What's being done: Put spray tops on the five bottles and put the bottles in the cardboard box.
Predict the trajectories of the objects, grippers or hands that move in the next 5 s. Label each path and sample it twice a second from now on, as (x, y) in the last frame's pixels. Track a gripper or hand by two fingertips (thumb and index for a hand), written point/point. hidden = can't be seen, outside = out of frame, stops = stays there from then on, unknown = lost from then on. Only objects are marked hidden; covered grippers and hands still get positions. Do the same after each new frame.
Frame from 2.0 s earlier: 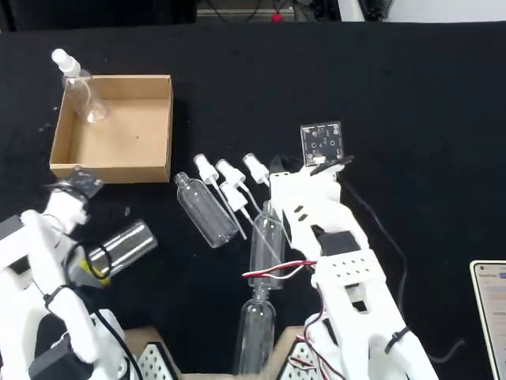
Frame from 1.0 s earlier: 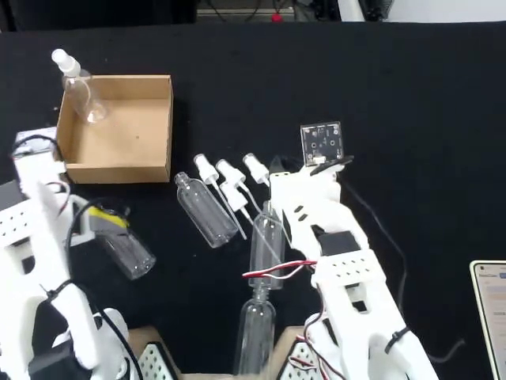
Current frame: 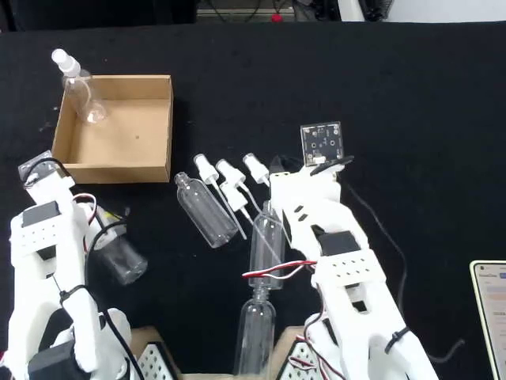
clear plastic bottle: (119, 252) (126, 250) (133, 248) (127, 248) (127, 250) (127, 252) (127, 254) (123, 256) (131, 243) (147, 250) (150, 250)
left gripper: (95, 236)/(125, 219) (112, 225)/(147, 222) (129, 217)/(167, 215) (111, 217)/(157, 216) (114, 226)/(161, 231) (116, 226)/(158, 236) (117, 227)/(154, 240) (117, 228)/(149, 240) (130, 214)/(163, 226) (145, 223)/(181, 241) (148, 224)/(181, 242)

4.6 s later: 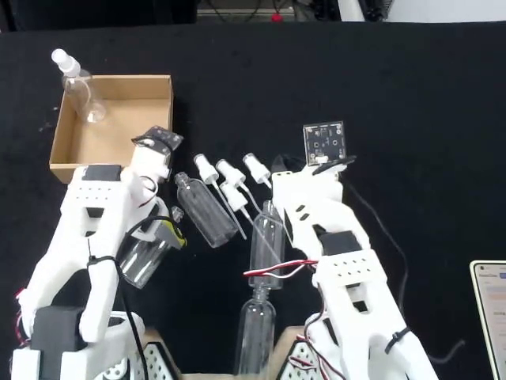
clear plastic bottle: (150, 251) (149, 250) (149, 249) (150, 245) (149, 237) (147, 240) stops
clear plastic bottle: (267, 247) (267, 247) (267, 247) (267, 247) (267, 247) (264, 247) (253, 247) (258, 246) (257, 246) (258, 243) (276, 227)
left gripper: (149, 225)/(185, 244) (148, 224)/(180, 241) (147, 223)/(175, 239) (144, 214)/(176, 223) (138, 213)/(177, 216) stops
right gripper: (277, 158)/(283, 155) (277, 158)/(283, 155) (277, 158)/(283, 155) (263, 168)/(270, 165) (253, 188)/(263, 184) (231, 203)/(253, 193) (227, 209)/(255, 196) (229, 211)/(256, 196) (227, 211)/(253, 196) (232, 209)/(258, 196) (261, 187)/(286, 180)

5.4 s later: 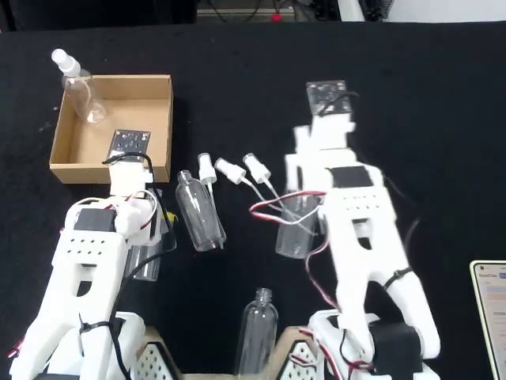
clear plastic bottle: (147, 242) (147, 242) (147, 242) (148, 243) (160, 239) (188, 226) (216, 213) (219, 207) (216, 203) (213, 199) (211, 198)
clear plastic bottle: (300, 216) (327, 227) (334, 226) (334, 226) (334, 226) (334, 226) (334, 226) hidden hidden hidden hidden
white spray top: hidden hidden (338, 188) (338, 188) hidden hidden (353, 107) (319, 101) (276, 94) (234, 87) (218, 93)
white spray top: (211, 188) (211, 188) (211, 188) (211, 188) (211, 188) hidden hidden hidden hidden (225, 187) (225, 187)
left gripper: (138, 215)/(176, 218) (138, 215)/(176, 218) (138, 215)/(176, 218) (138, 216)/(177, 219) (151, 212)/(188, 218) (182, 199)/(216, 211) (213, 187)/(244, 203) (215, 182)/(248, 199) (209, 178)/(246, 196) (204, 175)/(244, 193) (202, 174)/(243, 193)
right gripper: (297, 173)/(323, 173) (316, 181)/(341, 174) (318, 174)/(341, 164) (316, 174)/(335, 162) (322, 162)/(338, 152) (333, 123)/(352, 118) (344, 84)/(366, 83) (309, 72)/(333, 71) (263, 66)/(289, 65) (216, 61)/(244, 59) (198, 69)/(228, 66)

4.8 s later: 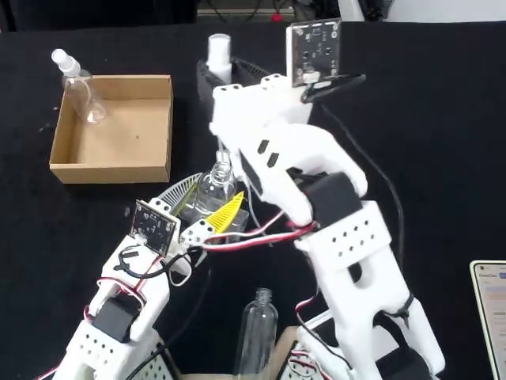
white spray top: (221, 86) (214, 103) (216, 131) (222, 167) (219, 177) (219, 171) (221, 169) (221, 171) (220, 172) (219, 172) (219, 178)
left gripper: (202, 174)/(244, 192) (202, 174)/(241, 194) (202, 174)/(240, 198) (204, 176)/(239, 205) (205, 176)/(237, 208) (203, 174)/(238, 203) (202, 174)/(243, 194) (203, 174)/(244, 193) (202, 174)/(241, 194) (202, 173)/(241, 195) (203, 175)/(241, 201)
right gripper: (201, 62)/(231, 59) (193, 81)/(223, 76) (198, 113)/(228, 106) (210, 152)/(241, 144) (208, 168)/(242, 156) (212, 166)/(252, 147) (239, 131)/(254, 124) (237, 125)/(245, 122) (230, 129)/(238, 126) (219, 121)/(226, 118) (219, 138)/(227, 133)

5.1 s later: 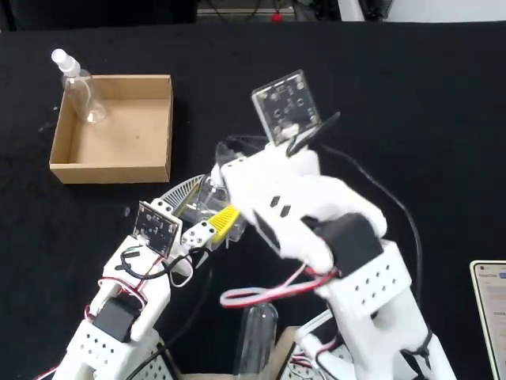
clear plastic bottle: (211, 202) (208, 200) (207, 199) (206, 199) (206, 199) (194, 185) (145, 150) (134, 125) (130, 95) (134, 96) (143, 96)
white spray top: (219, 179) (214, 177) (215, 174) (210, 175) (210, 175) (196, 164) (131, 136) (121, 108) (123, 67) (128, 75) (138, 75)
left gripper: (204, 175)/(241, 202) (201, 173)/(237, 200) (199, 172)/(238, 194) (199, 172)/(235, 197) (199, 172)/(234, 197) (179, 163)/(222, 177) (114, 136)/(164, 133) (100, 108)/(154, 104) (106, 77)/(149, 73) (112, 80)/(153, 76) (125, 80)/(162, 78)
right gripper: (219, 142)/(228, 138) (209, 147)/(217, 142) (225, 135)/(233, 131) (210, 149)/(217, 144) (211, 151)/(219, 146) (252, 145)/(260, 141) (259, 159)/(266, 156) (258, 165)/(265, 161) stops

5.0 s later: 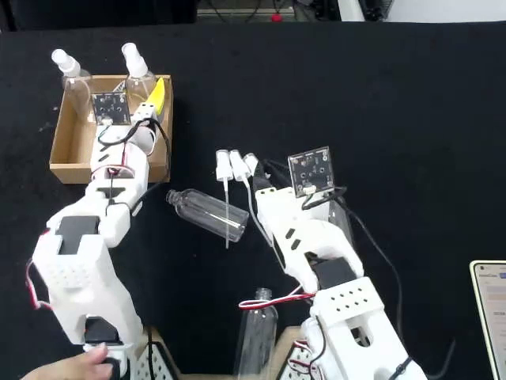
clear plastic bottle: (143, 96) (147, 93) (148, 91) (149, 91) (153, 93) stops
white spray top: (138, 75) (137, 71) (140, 68) (143, 67) (147, 69) stops
left gripper: (125, 80)/(162, 78) (125, 76)/(160, 70) (128, 73)/(163, 66) (130, 72)/(165, 66) (132, 73)/(174, 69) (133, 74)/(179, 70) (130, 80)/(176, 77) (123, 92)/(173, 89) (121, 132)/(171, 124) (121, 169)/(171, 156) (150, 172)/(208, 165)
human hand: (92, 378)/(110, 370) (97, 370)/(116, 351) (104, 353)/(119, 337) (108, 354)/(123, 339) (101, 358)/(118, 341) (95, 361)/(113, 344) (84, 378)/(100, 374) outside outside outside outside

